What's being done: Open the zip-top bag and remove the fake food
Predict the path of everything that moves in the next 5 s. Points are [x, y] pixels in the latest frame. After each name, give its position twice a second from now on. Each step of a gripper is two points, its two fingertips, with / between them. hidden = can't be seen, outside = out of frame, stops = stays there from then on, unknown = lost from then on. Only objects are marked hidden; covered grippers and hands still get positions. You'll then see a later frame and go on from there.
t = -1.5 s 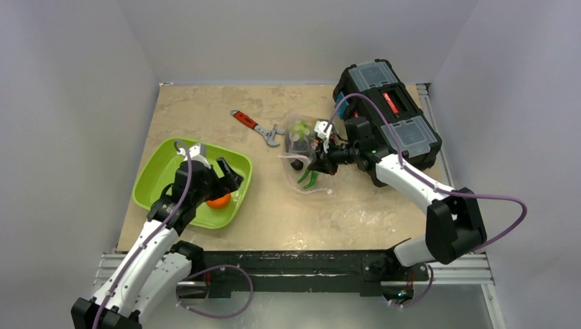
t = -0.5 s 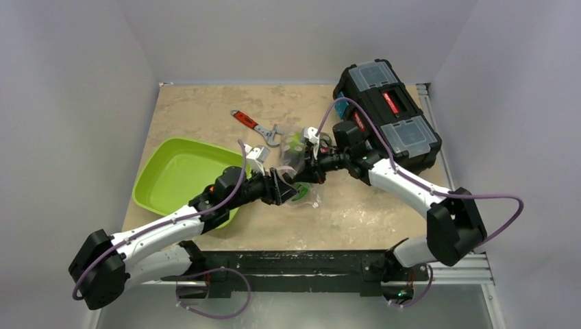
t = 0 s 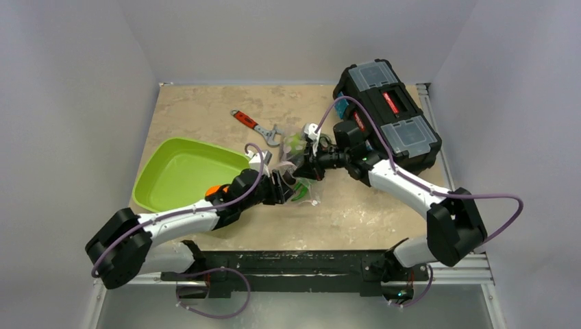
long green toy chili: [306, 186] [305, 184] [304, 182] [303, 180] [304, 176] [305, 174] [306, 175] [308, 178] [309, 181] stops
robot's left gripper: [286, 190]/[294, 191] [285, 178]/[295, 176] [282, 174]/[293, 170] [282, 173]/[294, 169] [287, 167]/[297, 164] [287, 169]/[296, 167] [286, 168]/[295, 166] [285, 168]/[296, 166] [289, 173]/[299, 171] [285, 172]/[294, 172] [281, 179]/[290, 179]
robot's right gripper: [293, 174]/[293, 174] [295, 168]/[295, 168] [295, 168]/[295, 168] [296, 171]/[298, 168] [303, 173]/[307, 157] [301, 133]/[313, 121] [292, 130]/[307, 122] [296, 139]/[303, 135] [296, 143]/[300, 140] [296, 142]/[304, 135] [309, 171]/[311, 145]

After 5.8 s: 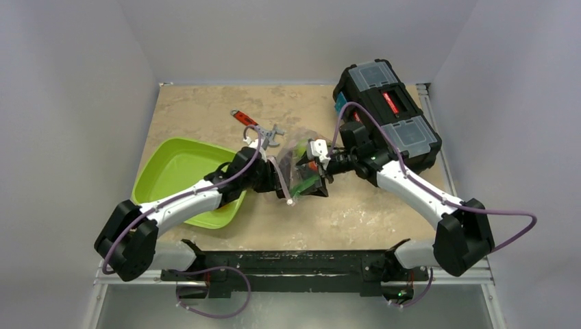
clear zip-top bag: [300, 165] [297, 164] [294, 163] [292, 161] [291, 161] [290, 161] stops
purple toy eggplant: [285, 169] [280, 173] [277, 174] [276, 174] [274, 174] [272, 181] [265, 187] [253, 197] [236, 199] [218, 188] [212, 177]
long green toy chili: [306, 184] hidden hidden hidden [296, 182] [294, 182] [292, 182] stops
robot's left gripper: [278, 184]/[286, 183] [271, 185]/[280, 181] [270, 187]/[279, 182] [271, 186]/[280, 181] [269, 182]/[278, 177] [267, 190]/[275, 186] [258, 197]/[267, 194] [246, 210]/[255, 208] [226, 213]/[236, 211] [212, 198]/[223, 193] [207, 185]/[216, 178]
robot's right gripper: [300, 193]/[296, 167] [286, 191]/[287, 166] [278, 194]/[284, 172] [283, 179]/[287, 171] [286, 174]/[287, 174] [289, 171]/[290, 170] stops

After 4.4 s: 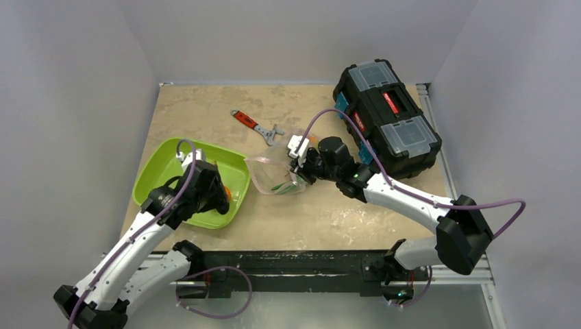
clear zip-top bag: [286, 163] [286, 163] [286, 163] [286, 163] [288, 164] [291, 164] [295, 164] [296, 164] [297, 164] [300, 166] [302, 167]
purple toy eggplant: [219, 189] [213, 179] [209, 172] [211, 170] [215, 166] stops
robot's left gripper: [214, 201]/[225, 197] [207, 186]/[216, 180] [206, 184]/[215, 177] [202, 185]/[219, 170] [221, 185]/[238, 174] [252, 194]/[264, 193] [268, 195]/[278, 196] [274, 188]/[283, 189] [277, 191]/[286, 192] [278, 197]/[287, 199] [279, 200]/[287, 201]
robot's right gripper: [291, 169]/[291, 169] [291, 169]/[291, 169] [291, 169]/[291, 169] [291, 169]/[291, 169] [289, 173]/[289, 172] [290, 182]/[290, 181] [291, 183]/[291, 182] [291, 183]/[292, 182] [292, 182]/[292, 181] [293, 189]/[293, 186] [299, 197]/[297, 185]

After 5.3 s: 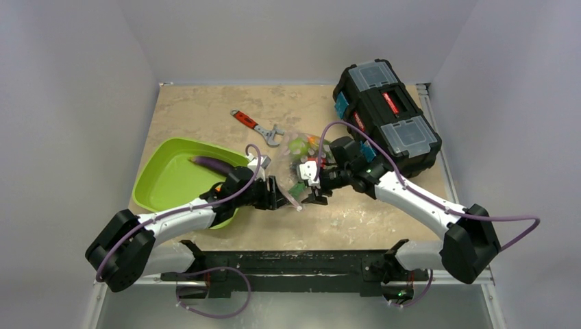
long green toy chili: [298, 189] [298, 189] [298, 189] [299, 189] [301, 189] [303, 188] [303, 188] [297, 190] [288, 194] [279, 197] [270, 200]
robot's left gripper: [279, 200]/[288, 201] [281, 201]/[289, 202] [282, 202]/[290, 203] [284, 202]/[290, 202] [287, 204]/[293, 204] [293, 207]/[298, 207] [299, 207]/[299, 207] [289, 206]/[289, 206] [275, 210]/[275, 210] [265, 214]/[266, 214] [253, 222]/[253, 222]
robot's right gripper: [301, 201]/[298, 185] [306, 209]/[300, 188] [307, 219]/[302, 199] [300, 204]/[299, 199] [300, 202]/[300, 201] [301, 202]/[301, 202] [301, 202]/[301, 201] [301, 201]/[301, 200] [304, 198]/[304, 197] [306, 195]/[306, 194] [308, 193]/[308, 192]

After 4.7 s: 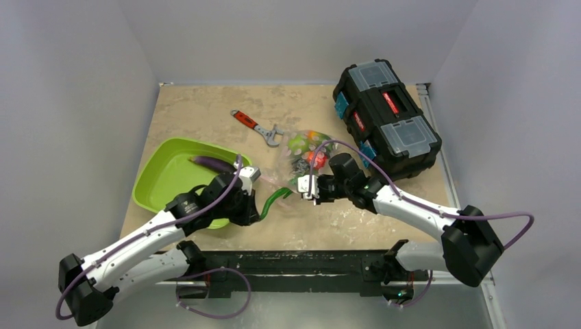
long green toy chili: [275, 198] [266, 202] [256, 203] [246, 206] [233, 205] [225, 201] [222, 197] [222, 193] [216, 190] [201, 190] [192, 186]
robot's left gripper: [259, 218]/[259, 218] [247, 227]/[248, 227] [235, 230]/[235, 230] [225, 237]/[225, 237] [211, 237]/[211, 237] [198, 232]/[199, 232] [196, 222]/[196, 222] [195, 213]/[195, 213] [192, 219]/[192, 219] [179, 223]/[179, 223] [174, 217]/[174, 217]

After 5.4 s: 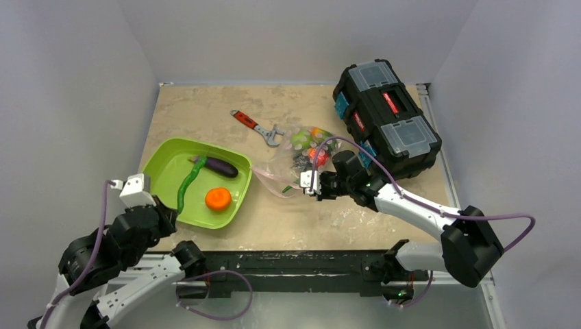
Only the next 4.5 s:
long green toy chili: [189, 182] [189, 174] [190, 166] [192, 162] [191, 159] [191, 159] [193, 173] [195, 187] [196, 194] [196, 194]
robot's left gripper: [176, 211]/[176, 211] [180, 206]/[180, 206] [183, 198]/[184, 198] [189, 195]/[190, 194] [191, 193]/[192, 193] [193, 191]/[193, 191] [193, 193]/[193, 193] [192, 211]/[203, 200] [213, 200]/[233, 191] [242, 203]/[256, 200]

